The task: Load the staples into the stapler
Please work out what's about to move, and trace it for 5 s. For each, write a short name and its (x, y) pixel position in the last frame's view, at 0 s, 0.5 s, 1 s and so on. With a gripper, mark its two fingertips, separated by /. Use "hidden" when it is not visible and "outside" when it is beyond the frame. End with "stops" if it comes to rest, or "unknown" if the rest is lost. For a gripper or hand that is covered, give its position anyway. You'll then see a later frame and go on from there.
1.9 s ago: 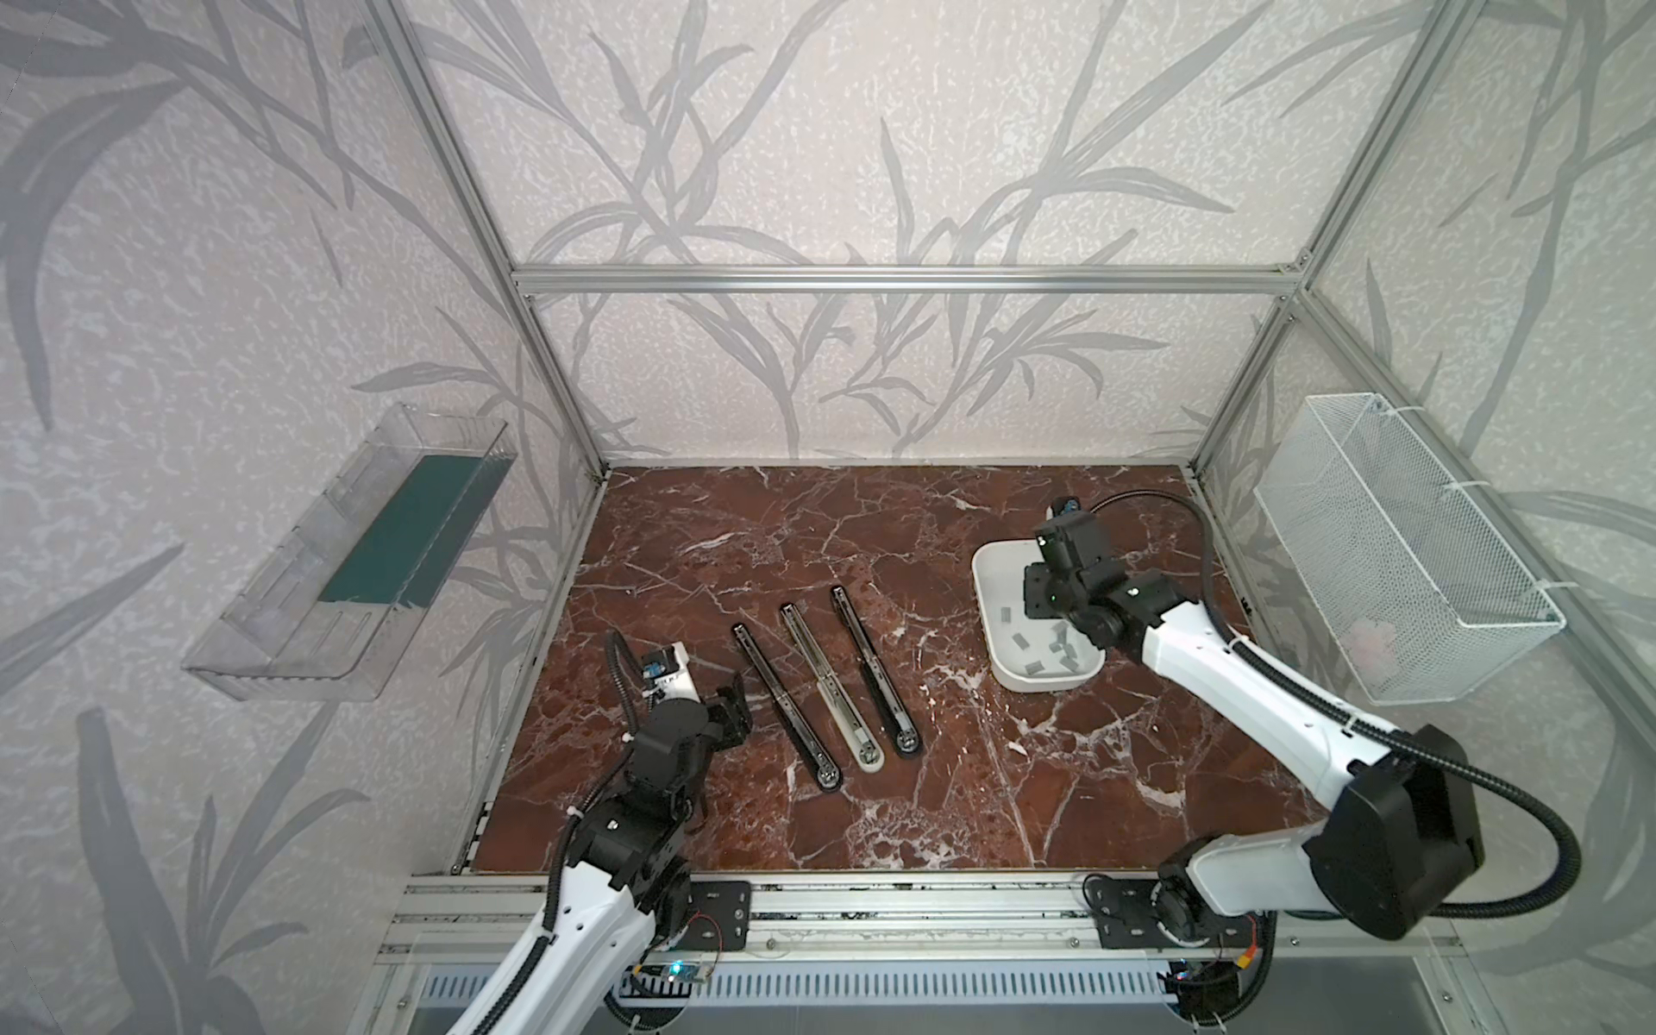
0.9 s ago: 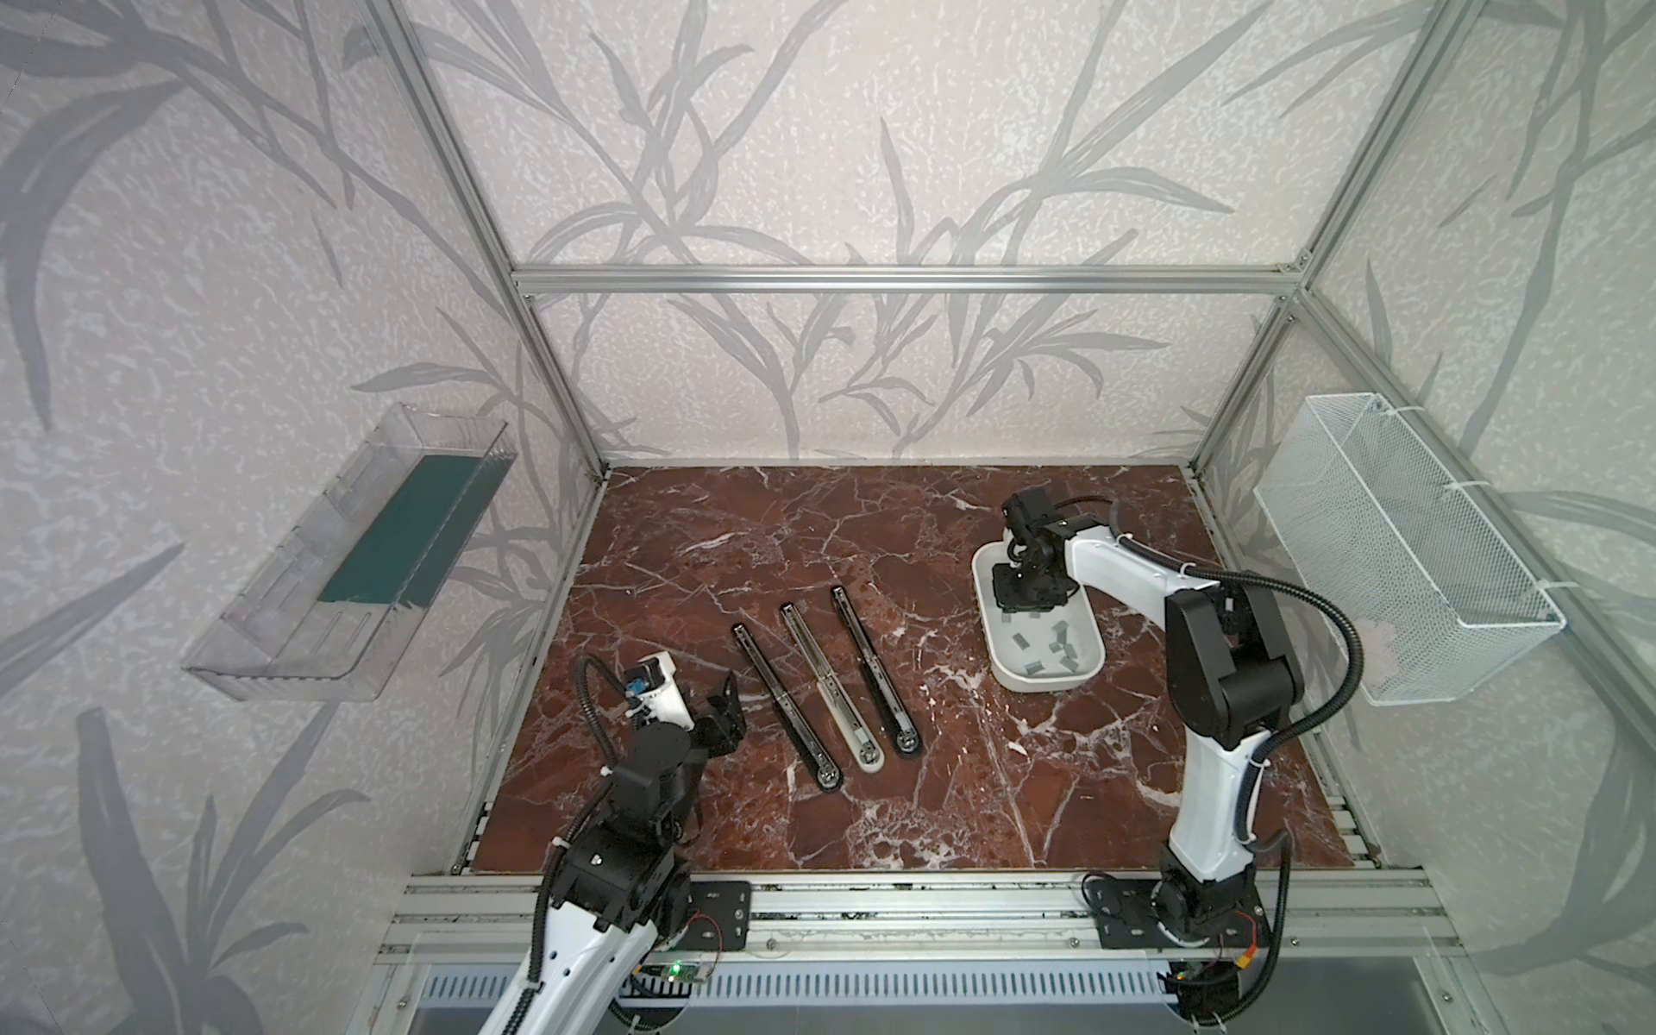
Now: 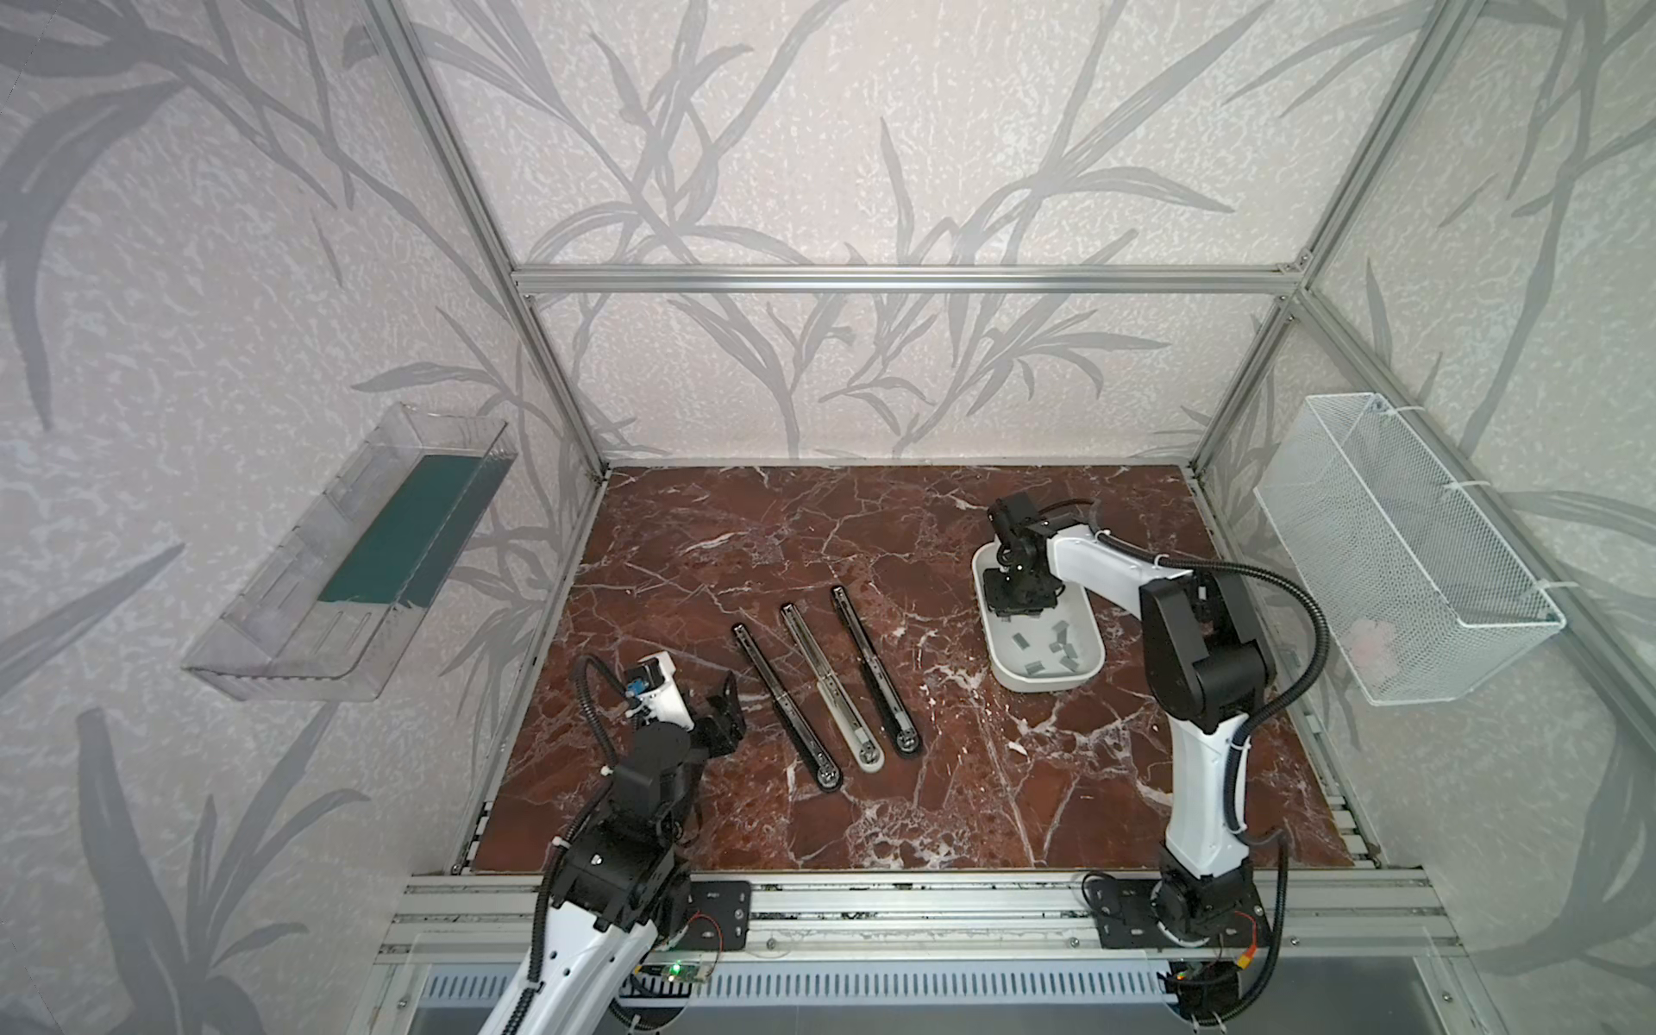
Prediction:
robot's right gripper: (996, 608)/(1009, 608) (997, 608)/(1003, 608) (1001, 607)/(1006, 606) (986, 604)/(992, 603) (865, 708)/(871, 704) (827, 747)/(832, 743) (802, 745)/(807, 741) stops

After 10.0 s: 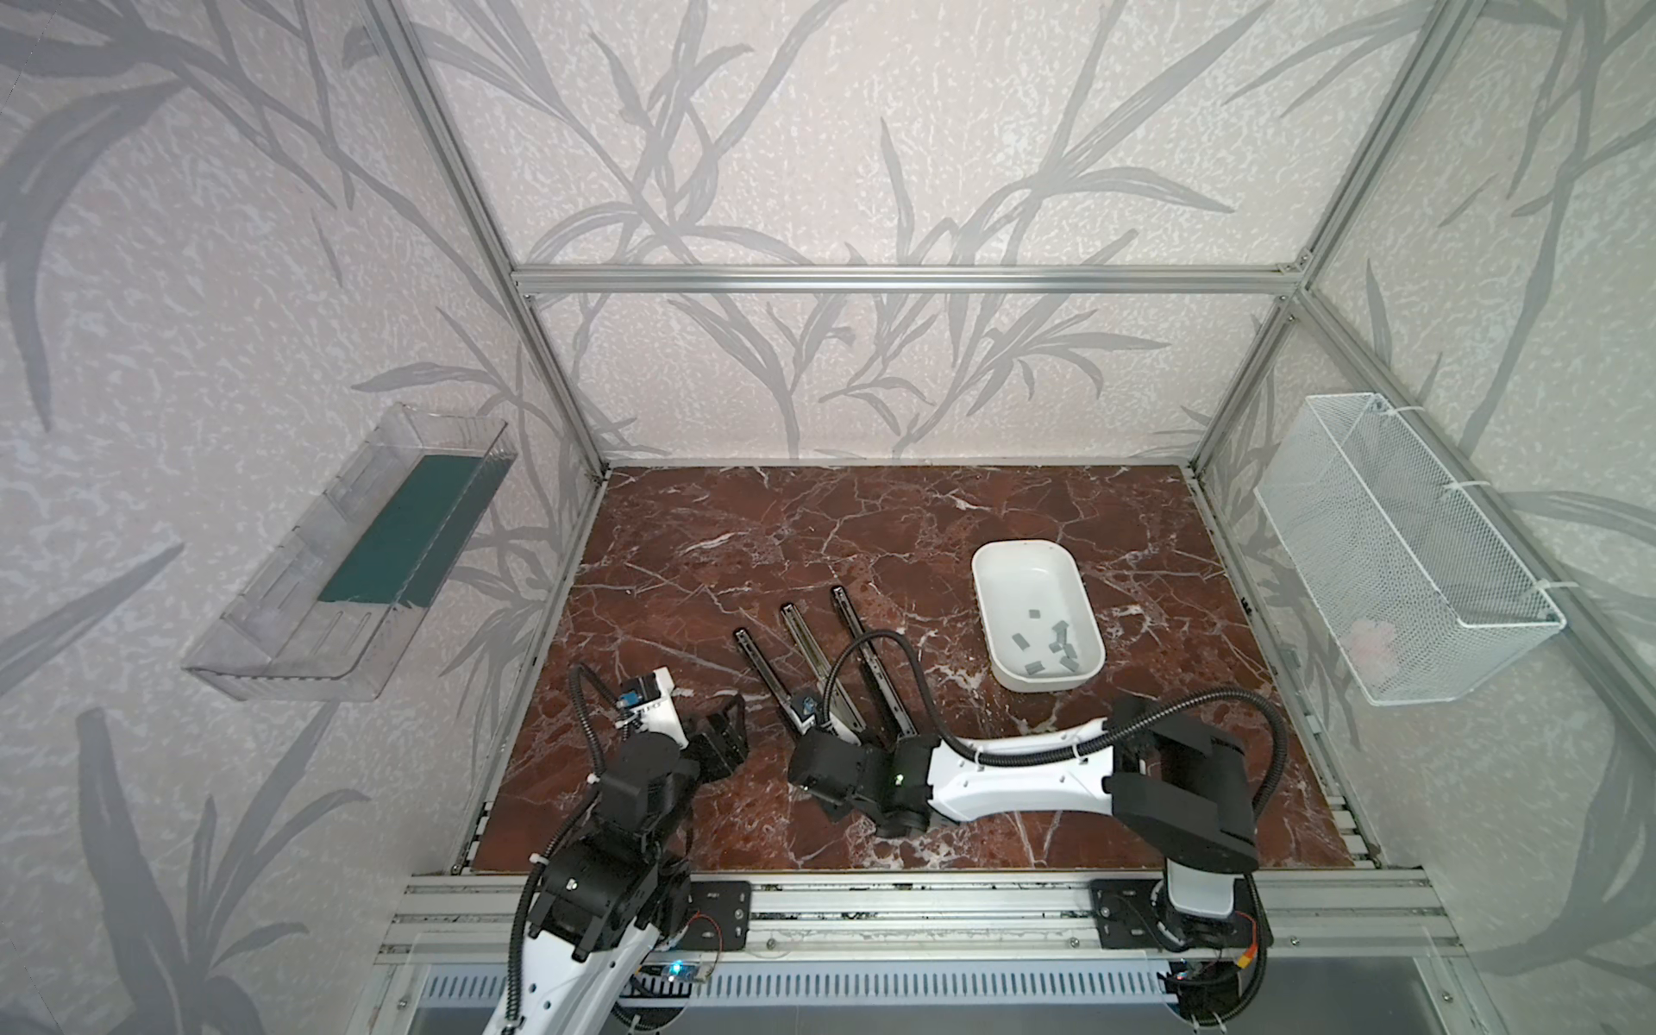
black stapler: (789, 709) (789, 709) (789, 709) (787, 711) (787, 712) (793, 707) (800, 710) (803, 713) (806, 717) (810, 726) (817, 737)
robot's left gripper: (700, 713)/(743, 699) (709, 715)/(750, 700) (731, 718)/(767, 694) (732, 712)/(767, 683) (746, 690)/(773, 662) (750, 666)/(773, 640) (749, 631)/(759, 614) (754, 644)/(764, 632) (775, 626)/(792, 620) (788, 643)/(809, 642) (790, 660)/(818, 665)

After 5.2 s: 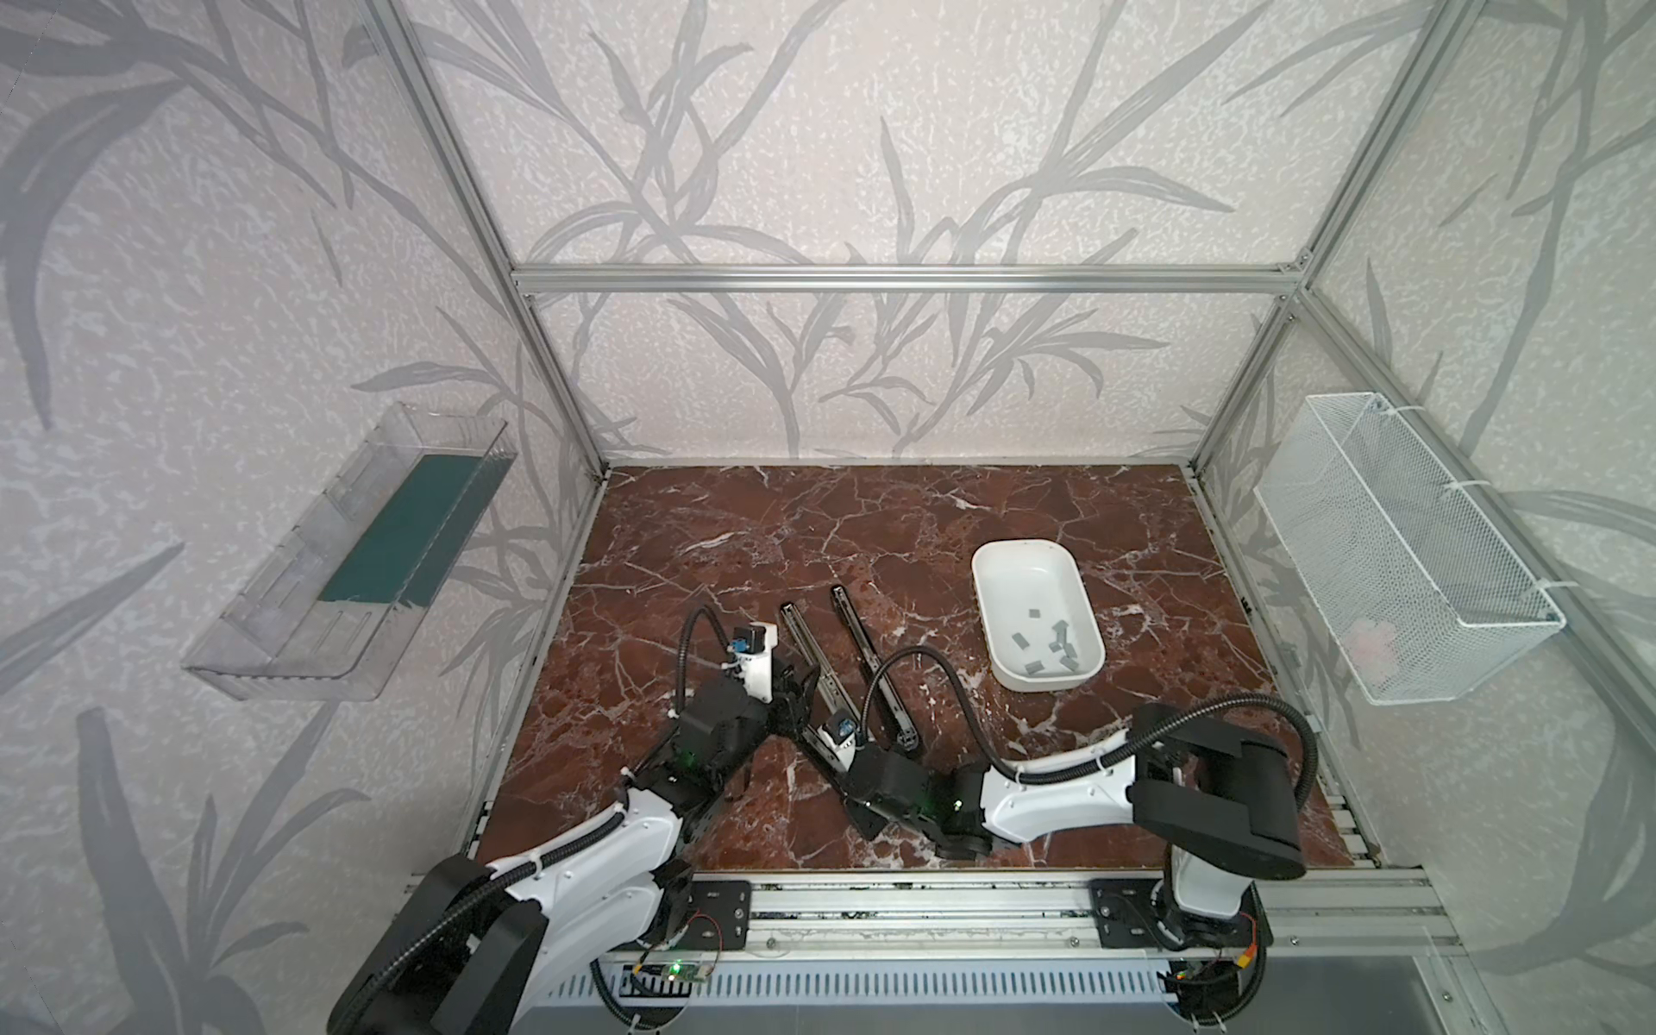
black stapler: (820, 743) (833, 753) (842, 760) (851, 768) (856, 774) (859, 776) (863, 780) (872, 785) (882, 789) (894, 785) (903, 770)
robot's left gripper: (795, 664)/(823, 671) (813, 680)/(841, 693) (819, 691)/(839, 699) (811, 681)/(830, 688) (811, 675)/(831, 681) (811, 671)/(832, 678) (833, 687)/(859, 702) (846, 699)/(876, 722) (854, 714)/(889, 748) (865, 721)/(900, 762) (876, 731)/(907, 779)
robot's right gripper: (837, 777)/(844, 770) (838, 779)/(847, 769) (845, 782)/(858, 769) (865, 790)/(881, 772) (875, 796)/(887, 781) (873, 797)/(879, 789) (872, 795)/(878, 788) (878, 795)/(884, 787) (886, 794)/(892, 786) (894, 790)/(900, 782) (911, 770)/(917, 764)

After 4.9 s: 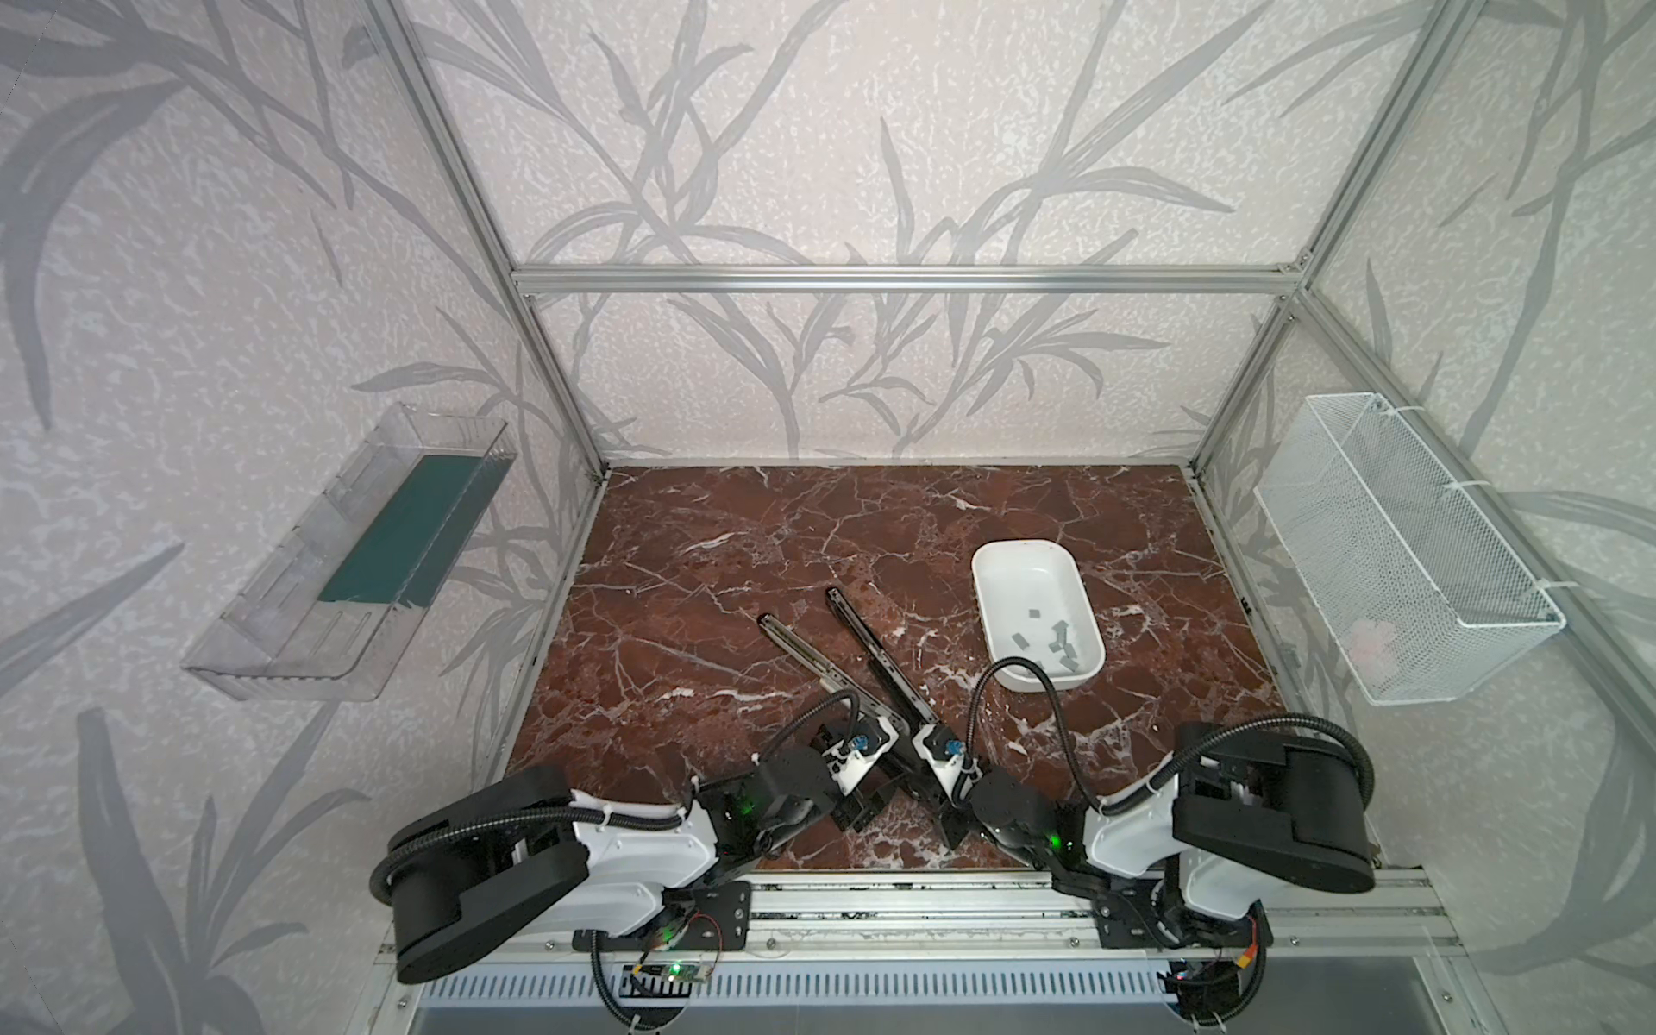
black stapler: (903, 771) (903, 766) (901, 752) (898, 748) (898, 750) (898, 750) (893, 750) (881, 750) (787, 722) stops
robot's left gripper: (874, 730)/(906, 777) (870, 725)/(902, 772) (823, 692)/(871, 717) (838, 690)/(883, 705) (851, 710)/(893, 723) (873, 709)/(911, 721) (860, 698)/(902, 710) (767, 659)/(813, 652) (708, 668)/(756, 651) (722, 678)/(768, 662) (741, 662)/(786, 648)
robot's right gripper: (909, 774)/(915, 767) (911, 769)/(918, 762) (920, 768)/(943, 744) (926, 747)/(942, 732) (913, 753)/(925, 743) (912, 755)/(920, 749) (903, 755)/(919, 742) (906, 787)/(925, 770) (793, 773)/(814, 754) (837, 760)/(865, 731) (858, 716)/(883, 692)

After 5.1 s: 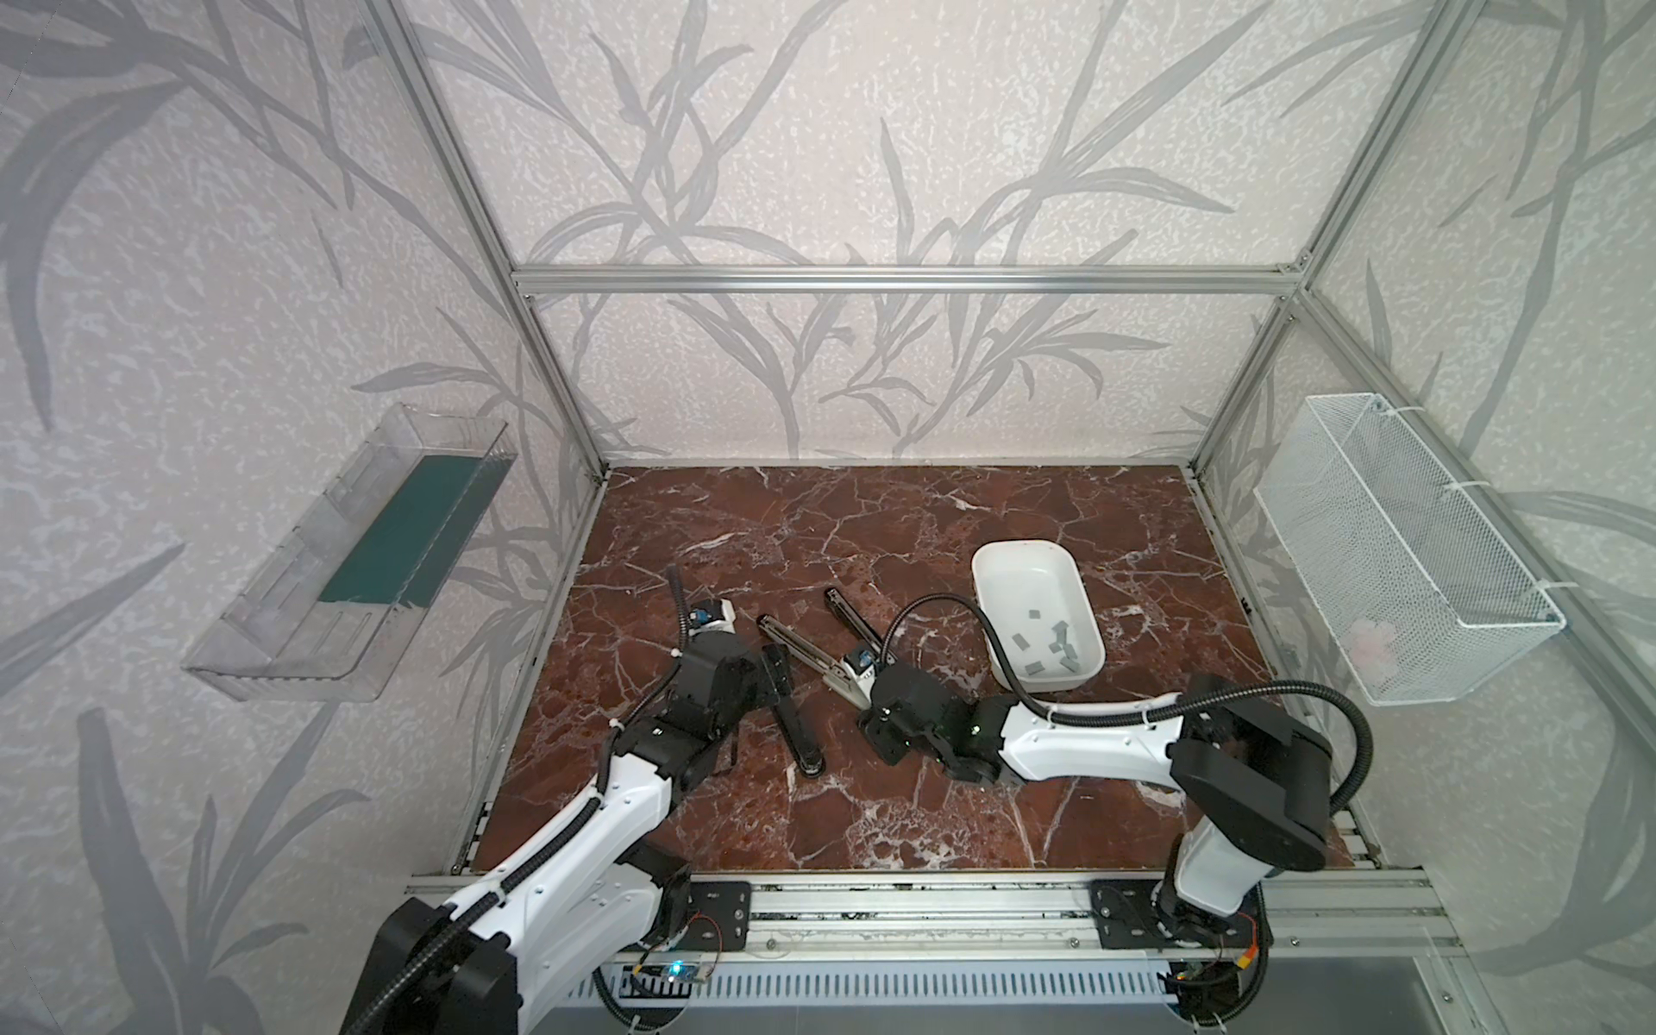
beige stapler: (836, 673) (836, 675) (837, 677) (839, 678) (847, 681) (862, 684) stops
robot's left gripper: (741, 662)/(786, 648) (745, 660)/(790, 646) (746, 658)/(790, 644) (750, 624)/(794, 610) (753, 624)/(797, 611) (777, 641)/(817, 629) (807, 666)/(844, 648) (820, 664)/(856, 643) (830, 647)/(865, 625) (820, 628)/(850, 605) (823, 615)/(846, 604)
robot's right gripper: (855, 714)/(879, 691) (857, 712)/(873, 697) (864, 710)/(882, 693) (871, 708)/(893, 688) (879, 718)/(893, 705) (907, 739)/(914, 733) (914, 741)/(921, 736) (908, 739)/(915, 733) stops

